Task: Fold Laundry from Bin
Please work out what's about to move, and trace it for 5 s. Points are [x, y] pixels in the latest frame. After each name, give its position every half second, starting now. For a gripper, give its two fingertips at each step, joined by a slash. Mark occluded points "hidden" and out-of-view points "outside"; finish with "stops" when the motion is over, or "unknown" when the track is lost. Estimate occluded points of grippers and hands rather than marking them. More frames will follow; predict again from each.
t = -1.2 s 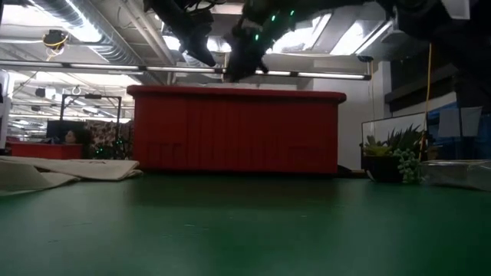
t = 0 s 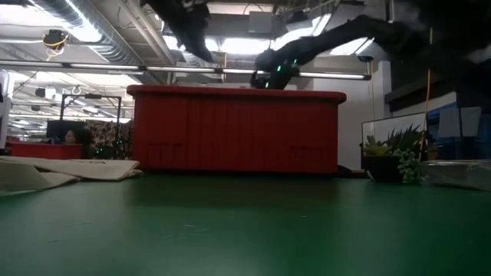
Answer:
left gripper: [213, 61]/[210, 62] [183, 41]/[180, 42] [152, 20]/[149, 22] [143, 26]/[140, 29] [148, 48]/[147, 52] [147, 100]/[146, 106] [139, 126]/[137, 130] [139, 117]/[137, 122] [139, 80]/[137, 86] [136, 64]/[134, 70] [136, 64]/[134, 70]
right gripper: [259, 110]/[267, 111] [285, 76]/[292, 78] [311, 43]/[317, 45] [343, 52]/[348, 57] [379, 88]/[383, 100] [384, 97]/[390, 110] [384, 97]/[390, 110] [389, 94]/[395, 106] [410, 77]/[414, 87] [419, 62]/[422, 72] [419, 63]/[422, 73]

